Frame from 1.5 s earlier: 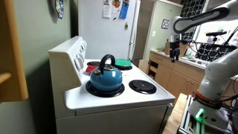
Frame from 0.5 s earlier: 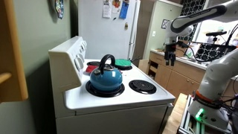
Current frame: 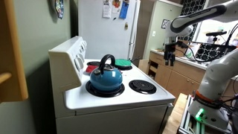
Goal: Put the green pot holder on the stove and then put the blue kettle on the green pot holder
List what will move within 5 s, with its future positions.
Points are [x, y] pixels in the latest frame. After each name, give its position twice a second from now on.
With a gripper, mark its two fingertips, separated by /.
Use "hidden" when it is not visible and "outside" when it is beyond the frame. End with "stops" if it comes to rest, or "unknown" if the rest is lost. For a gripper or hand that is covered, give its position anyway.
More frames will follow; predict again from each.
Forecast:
gripper: [172, 66]/[167, 66] [171, 65]/[167, 65] [158, 56]/[153, 58] [152, 55]/[147, 56] [149, 53]/[144, 53] [143, 53]/[139, 52] [141, 54]/[137, 53] [138, 53]/[136, 52] [134, 56]/[132, 56] [131, 57]/[129, 57] [129, 59]/[129, 59]

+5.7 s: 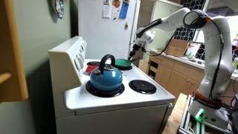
green pot holder: [122, 63] [122, 59] [121, 55] [122, 51] [126, 52] [127, 51] [127, 51] [129, 52] [132, 55] [136, 57] [138, 61]
gripper: [129, 60]/[129, 60] [128, 57]/[128, 57] [123, 49]/[123, 49] [125, 42]/[125, 42] [130, 39]/[130, 39] [130, 40]/[130, 40] [129, 37]/[129, 36] [134, 42]/[134, 42] [136, 43]/[136, 43] [137, 44]/[137, 43] [140, 47]/[140, 47]

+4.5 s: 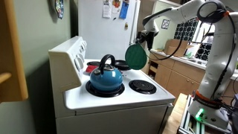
green pot holder: [136, 57] [138, 61] [139, 64] [142, 65] [143, 67] [145, 68] [147, 70] [150, 72] [151, 74] [150, 75] [148, 77]
gripper: [137, 44]/[137, 43] [140, 47]/[140, 47] [140, 51]/[140, 50] [141, 52]/[141, 51] [142, 53]/[142, 52] [142, 53]/[142, 53] [144, 56]/[144, 56] [148, 61]/[148, 60] [151, 63]/[151, 63] [151, 66]/[151, 66] [150, 67]/[150, 67]

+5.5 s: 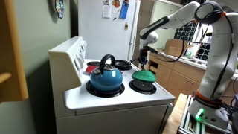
green pot holder: [144, 76] [137, 74] [136, 74] [136, 74] stops
gripper: [143, 69]/[142, 69] [132, 67]/[132, 67] [128, 66]/[128, 66] [130, 67]/[130, 67] [131, 66]/[131, 66] [130, 66]/[130, 65] [130, 64]/[128, 63] [129, 61]/[126, 58] [127, 60]/[125, 57] [120, 56]/[121, 55] [119, 56]/[120, 55]

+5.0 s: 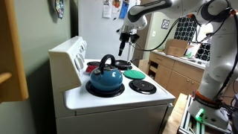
blue kettle: [106, 76] [106, 76] [106, 76] [106, 76] [106, 76] [105, 75] [104, 74] [105, 73] [106, 72] [109, 69] [110, 70]
gripper: [119, 56]/[120, 55] [110, 54]/[113, 53] [109, 58]/[116, 57] [108, 57]/[116, 56] [105, 58]/[113, 58] [107, 60]/[112, 59] [108, 60]/[111, 60] [109, 62]/[109, 62] [109, 61]/[109, 61] [110, 57]/[110, 57] [113, 58]/[113, 58]

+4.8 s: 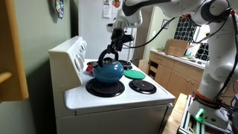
blue kettle: [108, 69] [113, 71] [116, 71] [116, 73] [117, 74] [120, 72] [122, 71] [124, 70] [126, 70] stops
gripper: [112, 57]/[112, 57] [116, 60]/[116, 60] [119, 60]/[119, 60] [119, 63]/[119, 63] [122, 63]/[122, 63] [123, 61]/[123, 61] [123, 60]/[123, 60] [125, 60]/[125, 60] [127, 59]/[127, 59] stops

